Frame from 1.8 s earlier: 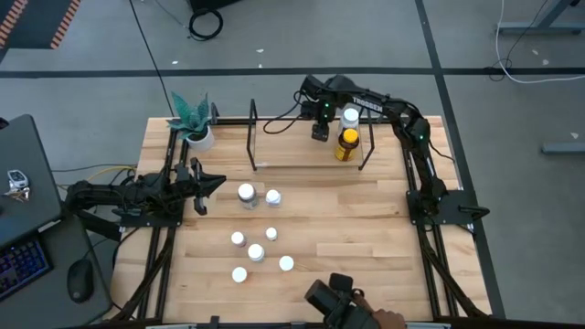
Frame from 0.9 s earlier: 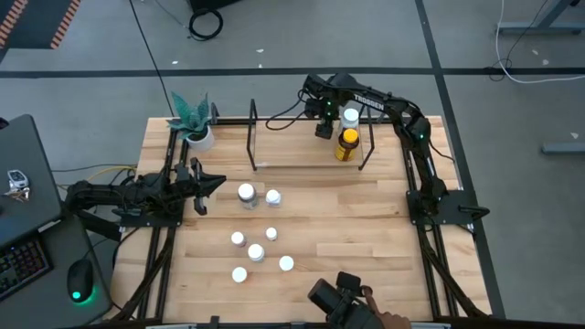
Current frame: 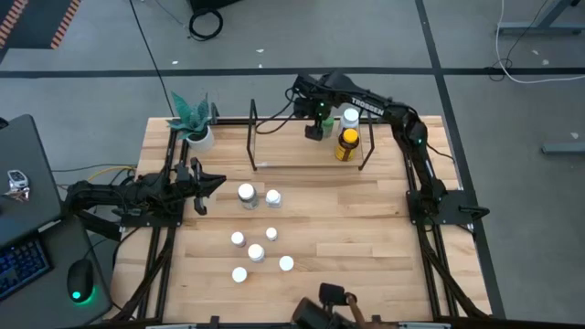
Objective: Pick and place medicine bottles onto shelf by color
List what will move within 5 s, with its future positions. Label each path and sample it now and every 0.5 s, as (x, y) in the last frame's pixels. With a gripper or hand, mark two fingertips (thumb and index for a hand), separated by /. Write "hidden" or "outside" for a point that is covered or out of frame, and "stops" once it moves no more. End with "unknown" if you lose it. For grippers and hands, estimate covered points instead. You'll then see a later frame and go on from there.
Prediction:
hand on the right: (344, 325)/(350, 297) (327, 327)/(333, 319) outside outside outside outside outside outside outside outside outside
robot's right gripper: (309, 135)/(313, 117) (300, 150)/(301, 131) (294, 168)/(294, 148) (290, 182)/(289, 161) (278, 190)/(276, 169) (261, 197)/(257, 175) (259, 208)/(254, 186) (264, 206)/(261, 185) (266, 205)/(265, 184) (271, 207)/(270, 188) (271, 201)/(271, 188)

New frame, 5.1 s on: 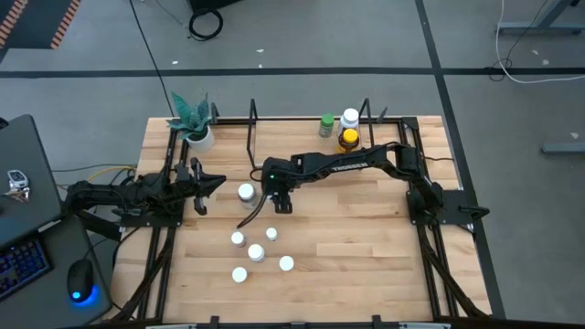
small square white bottle: (273, 196) (278, 187) (283, 178) hidden hidden hidden hidden hidden hidden (324, 147) hidden
robot's right gripper: (271, 200)/(271, 188) (272, 196)/(272, 185) (279, 181)/(280, 170) (285, 176)/(286, 165) (292, 170)/(294, 159) (306, 155)/(311, 145) (313, 151)/(319, 141) (313, 152)/(321, 139) (311, 149)/(319, 134) (303, 144)/(310, 128) (309, 147)/(314, 130)

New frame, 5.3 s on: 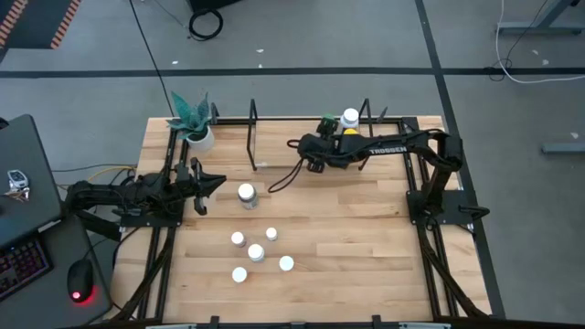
robot's left gripper: (226, 177)/(226, 178) (226, 177)/(226, 178) (226, 177)/(226, 178) (226, 177)/(226, 178) (226, 177)/(226, 178) (226, 177)/(226, 178) (226, 177)/(226, 178) (226, 176)/(226, 178) (227, 174)/(227, 174) (237, 180)/(237, 180) (249, 178)/(250, 180)
robot's right gripper: (313, 148)/(318, 131) (318, 148)/(324, 131) (304, 152)/(308, 135) (310, 172)/(311, 154) (290, 184)/(289, 165) (295, 177)/(294, 159) (318, 176)/(319, 157) (347, 180)/(346, 162) (364, 185)/(362, 167) stops

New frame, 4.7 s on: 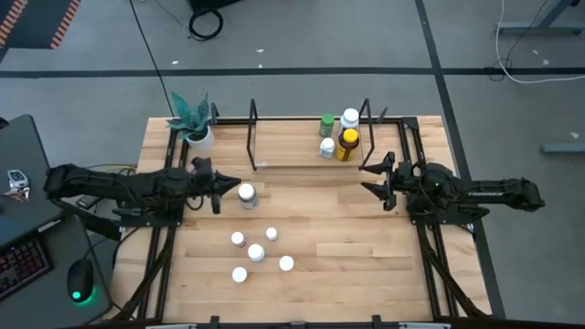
grey bottle with white cap: (248, 196) (248, 196) (248, 196) (249, 196) (250, 195) (255, 191) (262, 187) (279, 179) (286, 148) (282, 131) (279, 127)
robot's left gripper: (242, 180)/(242, 180) (247, 179)/(250, 184) (228, 187)/(236, 201) (234, 194)/(242, 208) (245, 188)/(254, 203) (250, 185)/(258, 198) (257, 184)/(264, 196) (276, 173)/(282, 185) (284, 142)/(291, 154) (276, 123)/(284, 134) (268, 114)/(277, 123)

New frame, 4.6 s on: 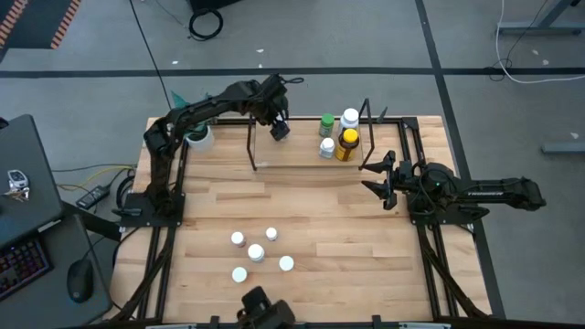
grey bottle with white cap: (281, 128) (279, 126) (277, 125) (274, 124) (272, 126) stops
hand on the left: outside outside outside (241, 311)/(242, 292) (242, 314)/(240, 293) (244, 318)/(238, 291) (247, 321)/(241, 292) (252, 323)/(248, 292) outside outside outside
robot's left gripper: (274, 121)/(283, 132) (267, 113)/(276, 122) (270, 112)/(276, 124) (272, 115)/(274, 129) (269, 117)/(272, 133) (266, 112)/(270, 130) (278, 101)/(284, 120) (276, 104)/(280, 123) (280, 104)/(284, 124) (294, 170)/(292, 186) (273, 211)/(271, 223)

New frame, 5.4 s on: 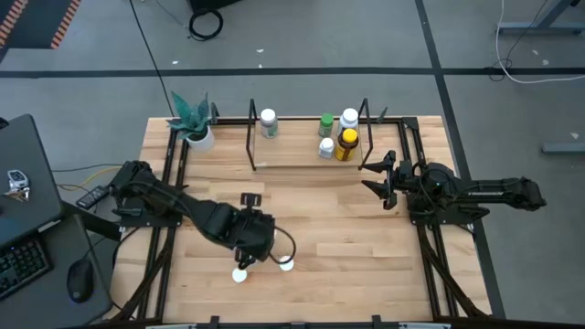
robot's left gripper: (261, 219)/(261, 228) (251, 222)/(251, 229) (237, 237)/(237, 244) (229, 243)/(230, 256) (243, 243)/(244, 259) (246, 242)/(249, 262) (256, 243)/(257, 262) (257, 246)/(257, 261) (257, 243)/(257, 256) (255, 218)/(255, 231) (265, 185)/(265, 197)

